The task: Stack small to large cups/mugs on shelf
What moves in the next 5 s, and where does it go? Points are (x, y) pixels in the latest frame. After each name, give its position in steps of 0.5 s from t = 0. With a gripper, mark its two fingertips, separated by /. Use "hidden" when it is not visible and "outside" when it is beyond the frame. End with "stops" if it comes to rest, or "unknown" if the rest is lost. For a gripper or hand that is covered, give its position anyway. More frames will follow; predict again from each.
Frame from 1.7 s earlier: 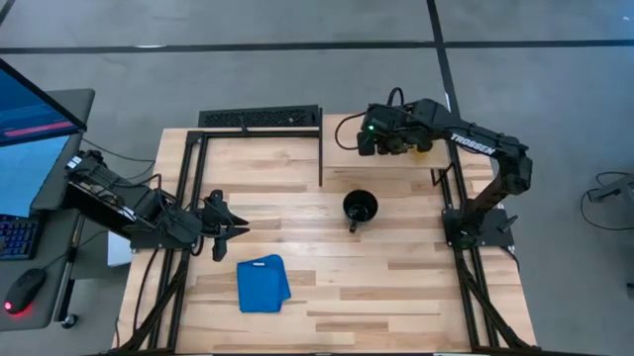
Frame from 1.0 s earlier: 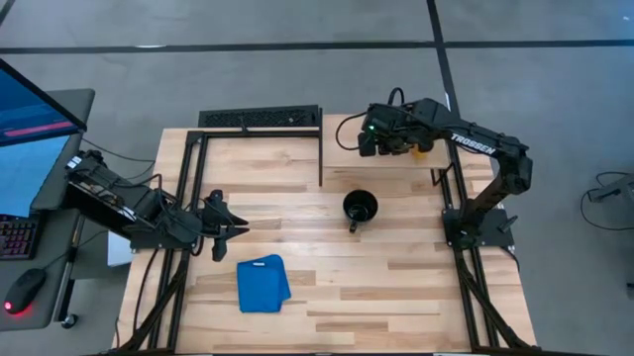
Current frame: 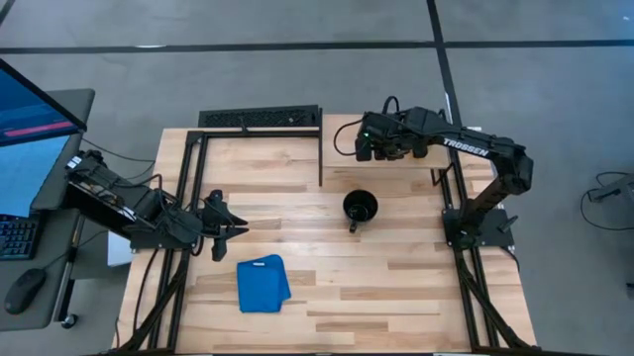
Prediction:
robot's right gripper: (379, 154)/(384, 154) (379, 155)/(384, 155) (379, 156)/(384, 156) (379, 157)/(384, 157) (377, 155)/(388, 154) (378, 150)/(389, 150) (375, 135)/(386, 135) (366, 162)/(376, 160) (353, 229)/(363, 224) (334, 238)/(346, 234) (332, 240)/(340, 237)

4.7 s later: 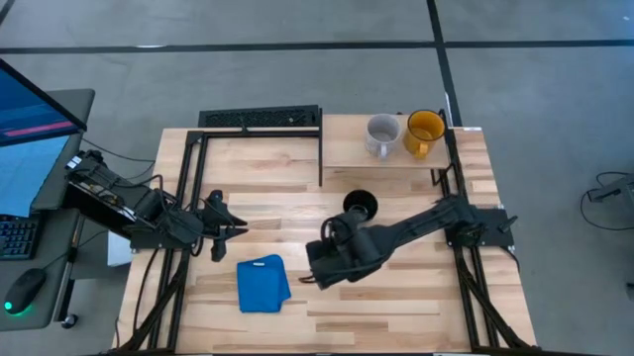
robot's right gripper: (331, 241)/(342, 238) (332, 238)/(339, 234) (360, 224)/(365, 222) (356, 228)/(360, 228) (350, 236)/(356, 235) (340, 240)/(355, 238) (344, 235)/(359, 234) (346, 231)/(361, 231) (345, 233)/(360, 235) (343, 231)/(358, 232) (343, 227)/(358, 229)

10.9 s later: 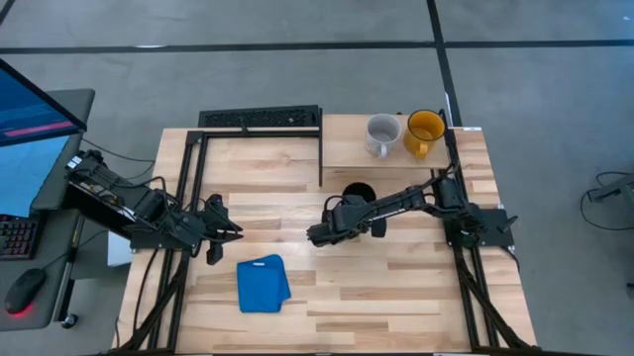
black mug: (359, 201) (348, 208) (342, 210) (332, 210) (320, 206) (319, 173) (326, 138) (339, 119) (341, 116) (342, 117) (343, 121)
robot's right gripper: (353, 219)/(359, 220) (346, 227)/(351, 227) (345, 231)/(350, 230) (334, 231)/(339, 229) (319, 228)/(324, 227) (305, 199)/(311, 198) (327, 164)/(333, 163) (337, 140)/(343, 139) stops

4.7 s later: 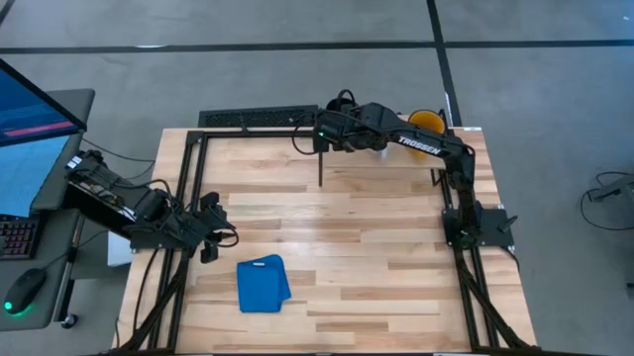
robot's right gripper: (341, 139)/(346, 139) (341, 145)/(347, 144) (341, 145)/(346, 145) (343, 148)/(348, 148) (343, 149)/(349, 148) (343, 149)/(348, 149) (343, 150)/(348, 150) (340, 153)/(346, 152) stops

